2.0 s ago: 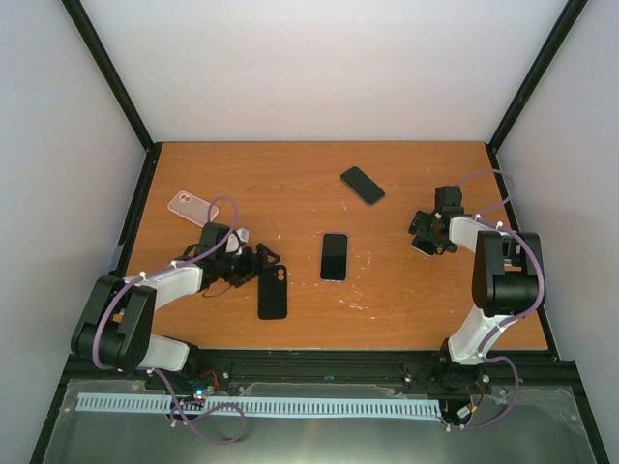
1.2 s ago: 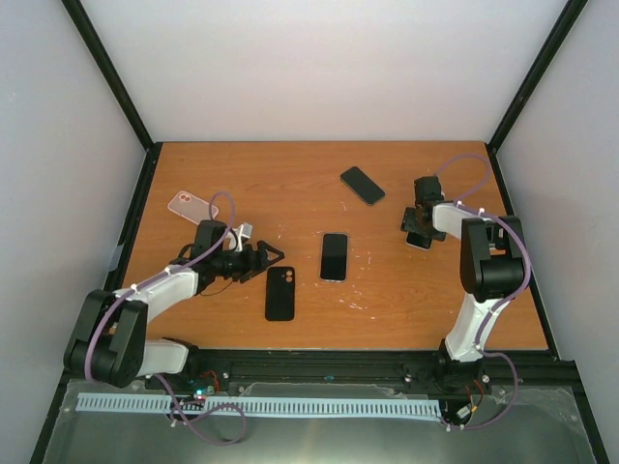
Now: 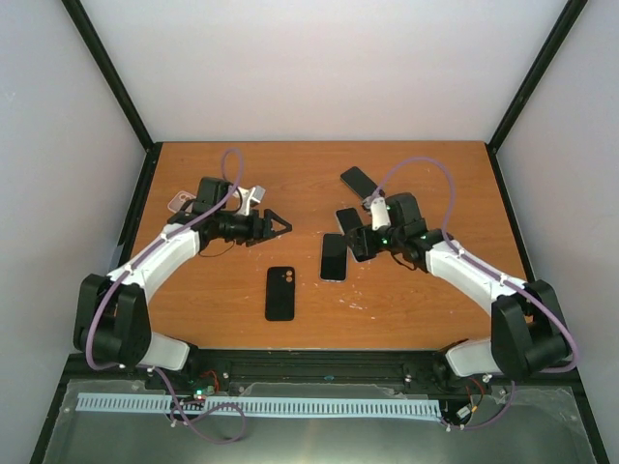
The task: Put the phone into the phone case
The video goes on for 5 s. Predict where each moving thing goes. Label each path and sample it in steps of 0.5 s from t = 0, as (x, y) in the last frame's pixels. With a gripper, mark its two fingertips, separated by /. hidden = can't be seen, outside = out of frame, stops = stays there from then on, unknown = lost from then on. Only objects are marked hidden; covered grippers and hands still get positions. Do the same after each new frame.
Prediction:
light-edged phone: (355, 234) (316, 261) (303, 269) (301, 268) (300, 267) (303, 254) (304, 225) (304, 216) (301, 210) (303, 218) (313, 237)
robot's left gripper: (276, 235)/(291, 229) (277, 239)/(285, 231) (279, 255)/(284, 248) (282, 253)/(283, 250) (281, 252)/(282, 251) (279, 239)/(279, 239) (276, 217)/(276, 216) (273, 211)/(273, 210) (270, 212)/(270, 209) (267, 225)/(268, 210) (251, 241)/(267, 223)
robot's right gripper: (344, 238)/(365, 232) (311, 270)/(326, 253) (300, 281)/(312, 259) (299, 282)/(310, 259) (299, 280)/(313, 255) (312, 247)/(335, 242) (326, 234)/(333, 238) (306, 222)/(312, 226) (303, 221)/(304, 222) (303, 228)/(304, 229) (318, 245)/(319, 244)

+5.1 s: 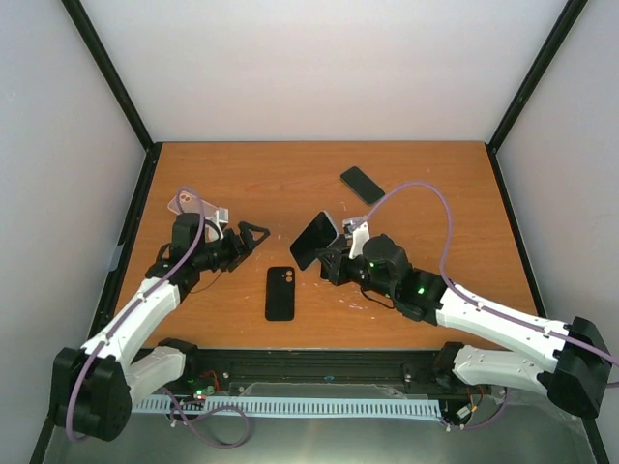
light-edged phone: (314, 240) (292, 275) (288, 280) (280, 287) (279, 291) stops
robot's left gripper: (250, 249)/(267, 232) (240, 264)/(260, 249) (245, 278)/(260, 266) (253, 284)/(266, 273) (261, 287)/(271, 277) (266, 289)/(276, 280) (267, 286)/(277, 277) (267, 286)/(277, 277) (269, 284)/(279, 275) (269, 285)/(278, 277) (270, 288)/(278, 281)
robot's right gripper: (319, 250)/(320, 250) (297, 280)/(298, 280) (294, 282)/(295, 282) (285, 288)/(287, 288) (285, 288)/(289, 289) (286, 285)/(290, 286) (284, 285)/(286, 285) (284, 285)/(286, 286) (289, 278)/(299, 280) (303, 284)/(308, 285) (298, 287)/(299, 287)

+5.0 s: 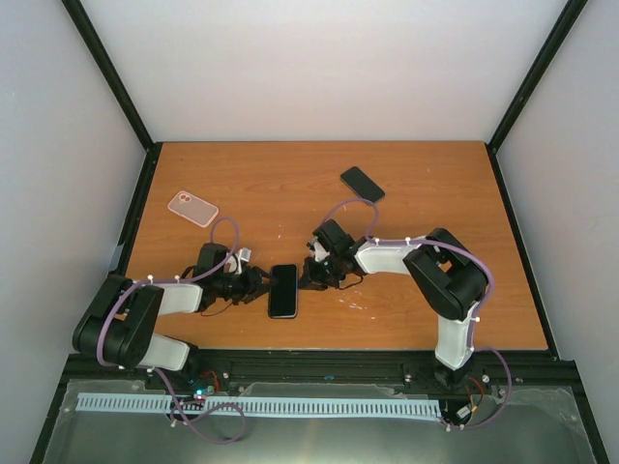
black phone case: (282, 292) (282, 292) (282, 292) (281, 290) (279, 285) (278, 280) (278, 281) (278, 281) (283, 283) (289, 275) (291, 262)
light-edged phone: (283, 291) (283, 291) (283, 291) (282, 289) (279, 284) (278, 279) (278, 280) (278, 281) (283, 283) (289, 275) (291, 261)
robot's left gripper: (270, 288)/(278, 281) (269, 286)/(277, 279) (262, 283)/(270, 274) (266, 290)/(272, 283) (268, 289)/(276, 279) (272, 294)/(280, 285) (271, 294)/(280, 285) (271, 294)/(280, 285) (271, 292)/(280, 283) (270, 273)/(280, 264) (275, 257)/(279, 254)
robot's right gripper: (298, 287)/(298, 287) (301, 284)/(308, 286) (288, 283)/(302, 288) (277, 280)/(293, 288) (276, 259)/(286, 271) (275, 261)/(283, 271) (278, 276)/(284, 279) (282, 277)/(284, 278) (286, 287)/(287, 287) (294, 283)/(296, 283) (297, 264)/(298, 264)

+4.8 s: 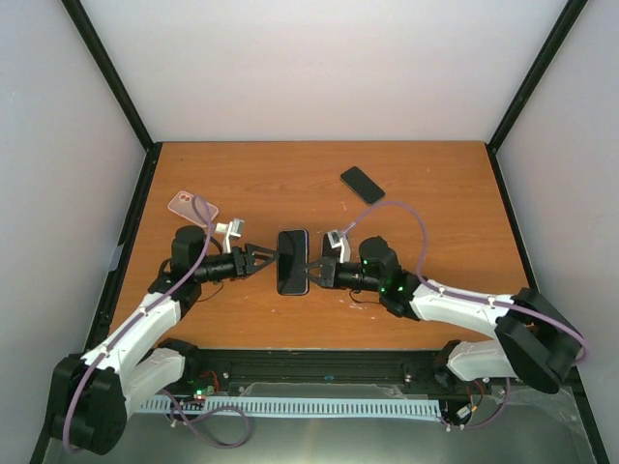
black phone case: (293, 263) (288, 260) (285, 257) (286, 254) (289, 255) (289, 258) (288, 269) (292, 272) (295, 268) (295, 257) (294, 246)
light-edged phone: (293, 262) (288, 259) (285, 256) (286, 253) (289, 254) (289, 258) (288, 269) (292, 272) (295, 267) (295, 257) (294, 246)
robot's left gripper: (271, 260)/(278, 255) (279, 258)/(279, 257) (279, 261)/(279, 261) (280, 258)/(280, 257) (283, 254)/(283, 254) (283, 260)/(284, 260) (283, 272)/(282, 272) (285, 271)/(284, 271) (289, 270)/(289, 270) (288, 257)/(288, 257) (286, 245)/(287, 245)
robot's right gripper: (299, 269)/(300, 269) (293, 263)/(294, 263) (292, 265)/(298, 264) (291, 273)/(297, 273) (298, 276)/(299, 276) (307, 261)/(317, 261) (302, 248)/(316, 248) (308, 245)/(311, 246) (314, 247)/(319, 246) (305, 261)/(315, 263) (295, 267)/(299, 270)

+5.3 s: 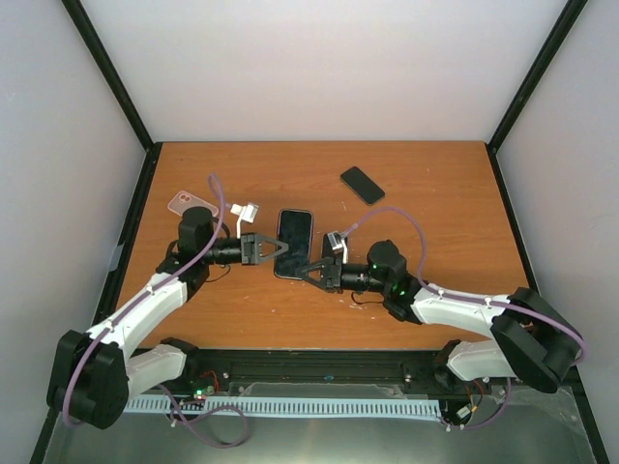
black phone case: (293, 245) (294, 248) (297, 253) (306, 253) (329, 247) (350, 244) (365, 261) (372, 269) stops
light-edged phone: (293, 245) (294, 248) (297, 253) (306, 253) (329, 247) (350, 244) (365, 261) (372, 269) stops
robot's left gripper: (286, 245)/(286, 245) (284, 244)/(287, 244) (284, 233)/(286, 233) (284, 229)/(285, 229) (276, 226)/(287, 227) (258, 234)/(280, 229) (233, 247)/(259, 232) (213, 251)/(236, 229) (189, 235)/(205, 213) (188, 230)/(198, 216) (191, 227)/(198, 217)
robot's right gripper: (296, 271)/(297, 272) (298, 271)/(299, 272) (304, 281)/(305, 281) (304, 283)/(305, 283) (310, 283)/(311, 282) (357, 267)/(358, 267) (368, 281)/(370, 282) (368, 280)/(383, 288) (375, 268)/(401, 281) (376, 263)/(401, 275) (376, 262)/(400, 274)

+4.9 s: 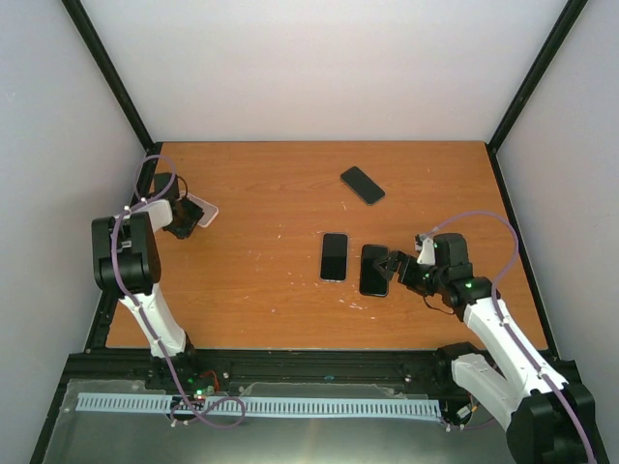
pink phone case: (192, 209) (197, 210) (230, 214) (274, 241) (291, 263) (291, 263) (291, 263) (292, 264) (296, 265) stops
dark phone: (363, 185) (363, 185) (363, 185) (363, 185) (363, 185) (363, 185) (365, 188) (367, 196) (371, 207) (372, 211) (371, 213)
robot's left gripper: (191, 227)/(198, 217) (198, 225)/(198, 225) (222, 231)/(222, 231) (266, 258)/(267, 258) (275, 277)/(281, 277) (262, 265)/(286, 261) (260, 269)/(284, 263) (272, 277)/(291, 270) (282, 279)/(300, 271) (265, 266)/(286, 257) (255, 263)/(276, 252)
robot's right gripper: (376, 262)/(400, 275) (378, 259)/(403, 270) (382, 244)/(407, 255) (379, 207)/(411, 210) (365, 195)/(394, 190) (355, 193)/(382, 186) (355, 195)/(376, 188) (356, 203)/(377, 196) (363, 218)/(385, 214) stops

